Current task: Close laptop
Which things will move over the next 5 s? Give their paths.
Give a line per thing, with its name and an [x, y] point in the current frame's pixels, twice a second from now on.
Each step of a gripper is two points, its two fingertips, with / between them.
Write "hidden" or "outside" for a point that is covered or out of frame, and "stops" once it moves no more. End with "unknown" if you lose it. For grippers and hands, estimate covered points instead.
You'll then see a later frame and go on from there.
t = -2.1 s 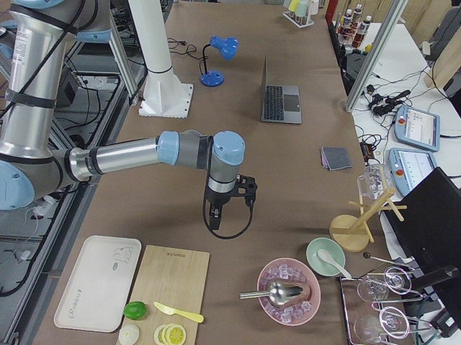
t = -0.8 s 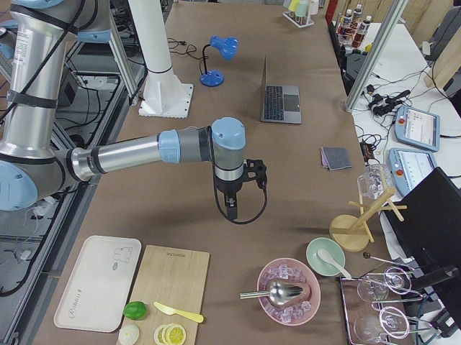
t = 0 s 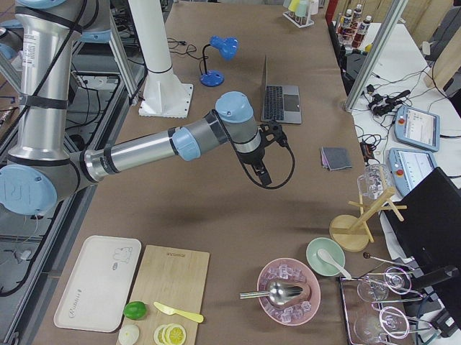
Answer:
robot's left gripper: outside outside outside/[265, 0] [269, 17]/[267, 19] [270, 27]/[269, 31] [265, 36]/[265, 42] [259, 45]/[259, 52] [259, 52]/[259, 53] [259, 54]/[259, 54] [262, 57]/[262, 57] [266, 60]/[266, 60]
robot's right gripper: [255, 164]/[266, 184] [255, 143]/[266, 163] [256, 114]/[263, 132] [255, 99]/[259, 115] [249, 88]/[251, 101] [247, 81]/[246, 93] [248, 79]/[246, 87] [249, 80]/[249, 80] [257, 81]/[257, 81] [263, 83]/[263, 83] [270, 85]/[270, 85]

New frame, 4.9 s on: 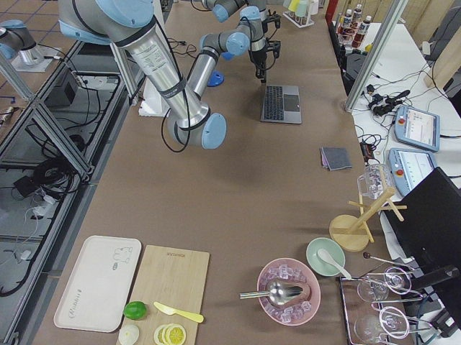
robot's left gripper: [265, 59]/[265, 59] [269, 63]/[269, 63] [277, 68]/[277, 68] [287, 73]/[287, 73] [294, 75]/[294, 75] [298, 78]/[298, 78] [298, 80]/[298, 80] [296, 84]/[296, 84] [294, 86]/[294, 86] [295, 85]/[295, 85] [292, 76]/[292, 78]
robot's right gripper: [268, 85]/[268, 85] [274, 86]/[274, 86] [281, 90]/[281, 90] [288, 94]/[288, 94] [292, 98]/[292, 98] [295, 102]/[295, 102] [296, 107]/[296, 107] [295, 109]/[295, 109] [293, 110]/[293, 110] [296, 109]/[296, 109] [300, 102]/[300, 106]

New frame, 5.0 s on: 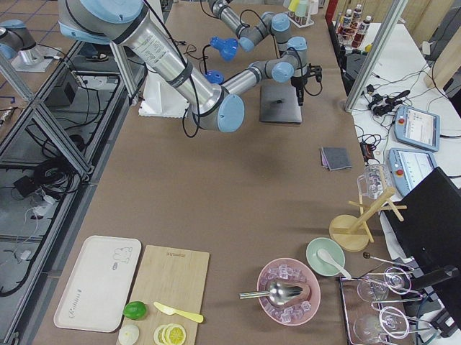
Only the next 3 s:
robot's left gripper: [292, 76]/[292, 78] [279, 48]/[277, 56] [272, 21]/[268, 30] outside/[262, 5] outside outside outside
robot's right gripper: [300, 102]/[300, 106] [293, 103]/[297, 116] [281, 121]/[287, 135] [262, 158]/[270, 176] [241, 191]/[247, 213] [236, 197]/[241, 219] [231, 200]/[235, 223]

